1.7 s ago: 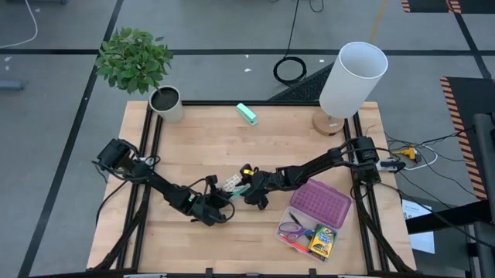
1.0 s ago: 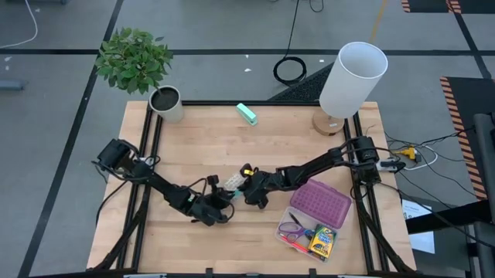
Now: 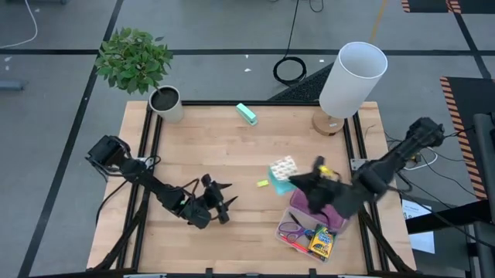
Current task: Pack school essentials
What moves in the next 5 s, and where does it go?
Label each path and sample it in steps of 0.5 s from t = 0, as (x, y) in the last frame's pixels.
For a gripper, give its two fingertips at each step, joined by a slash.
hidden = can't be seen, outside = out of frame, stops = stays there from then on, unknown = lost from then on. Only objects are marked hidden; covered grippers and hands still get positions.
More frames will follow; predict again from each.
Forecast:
teal sticky note pack with patterned top: (283, 175) (289, 192) (294, 209) (299, 226) stops
robot's left gripper: (232, 186)/(237, 197) (236, 189)/(240, 199) (236, 191)/(240, 201) (239, 190)/(243, 200) (240, 186)/(244, 196) (239, 189)/(243, 199) (238, 187)/(243, 197) (239, 185)/(243, 195) (240, 180)/(245, 190) stops
robot's right gripper: (288, 178)/(288, 178) (301, 215)/(301, 214) (306, 233)/(306, 233) (305, 230)/(305, 230) (301, 230)/(301, 230) (303, 227)/(302, 226) (304, 227)/(302, 225) (313, 234)/(309, 226) (308, 236)/(306, 230) (299, 236)/(299, 234) (293, 227)/(292, 225)

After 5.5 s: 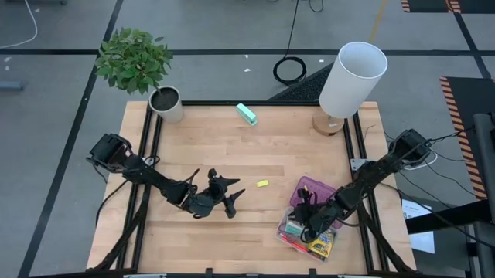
robot's left gripper: (240, 180)/(245, 190) (240, 180)/(245, 190) (241, 179)/(246, 188) (241, 178)/(246, 187) (246, 182)/(250, 192) (271, 182)/(277, 192) (267, 177)/(273, 190) (261, 176)/(266, 191) (260, 180)/(264, 189) (261, 181)/(264, 187) (264, 182)/(266, 187)
robot's right gripper: (288, 218)/(288, 216) (296, 227)/(295, 225) (295, 236)/(295, 234) (292, 230)/(292, 228) (300, 233)/(299, 231) (311, 221)/(310, 219) stops

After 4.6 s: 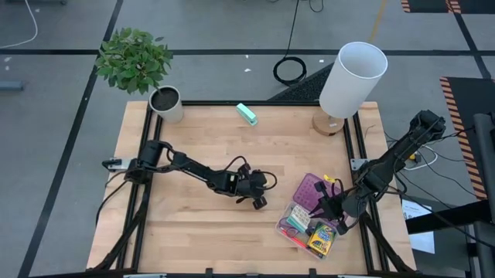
robot's left gripper: (261, 181)/(264, 187) (264, 181)/(266, 186) (263, 182)/(265, 187) (262, 179)/(266, 189) (259, 178)/(264, 188) (260, 181)/(263, 187) (261, 182)/(263, 186) (262, 181)/(264, 185) (269, 184)/(271, 189) (279, 198)/(279, 203) (280, 202)/(281, 207)
robot's right gripper: (310, 217)/(309, 215) (310, 217)/(309, 215) (310, 217)/(309, 215) (310, 217)/(309, 215) (310, 217)/(309, 215) (310, 217)/(309, 215) (310, 217)/(309, 215) (310, 217)/(309, 215) (306, 216)/(305, 214) (298, 213)/(295, 206) (288, 211)/(286, 205)

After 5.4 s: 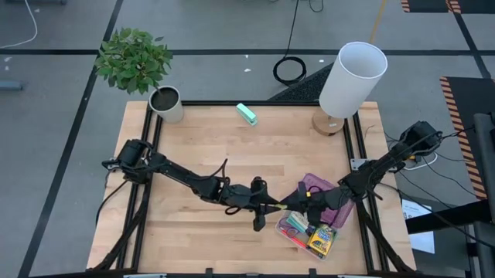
small yellow eraser: (281, 206) (280, 206) (282, 211) (292, 225) (299, 235) (304, 237) (308, 239) (308, 235) stops
robot's left gripper: (280, 204)/(281, 209) (278, 204)/(279, 208) (279, 202)/(280, 209) (278, 195)/(282, 210) (280, 196)/(283, 208) stops
robot's right gripper: (282, 208)/(280, 203) (281, 206)/(280, 205) (281, 208)/(281, 207) (292, 227)/(292, 226) (308, 241)/(307, 240) (311, 239)/(310, 238) (310, 237)/(309, 236) (310, 232)/(310, 230) (311, 235)/(309, 226) (311, 234)/(307, 222) (313, 231)/(306, 219)

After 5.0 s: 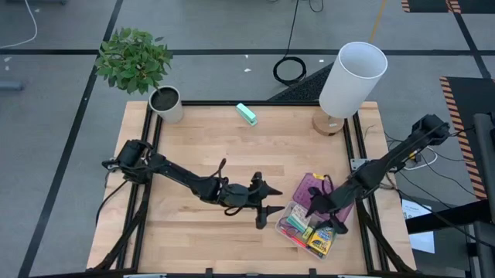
robot's left gripper: (283, 194)/(285, 207) (275, 173)/(277, 180) (272, 167)/(272, 168) (263, 167)/(264, 169) (266, 163)/(266, 165) (267, 164)/(267, 166) (257, 160)/(258, 162) (244, 160)/(245, 162) (245, 161)/(245, 163) (243, 166)/(243, 168) (227, 166)/(227, 168)
robot's right gripper: (313, 231)/(306, 219) (306, 196)/(304, 191) (306, 185)/(306, 185) (305, 182)/(305, 182) (302, 176)/(302, 176) (305, 172)/(305, 172) (310, 167)/(310, 166) (311, 164)/(311, 164) (309, 160)/(309, 160) stops

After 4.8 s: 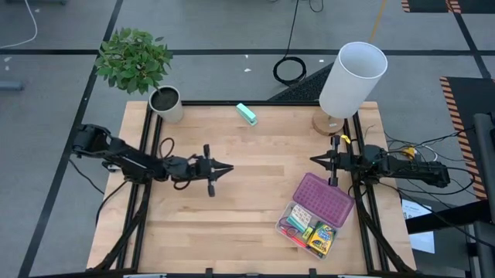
robot's left gripper: (235, 167)/(235, 169) (216, 169)/(216, 171) (207, 175)/(206, 177) (199, 173)/(199, 175) (195, 171)/(195, 173) (194, 167)/(194, 169) stops

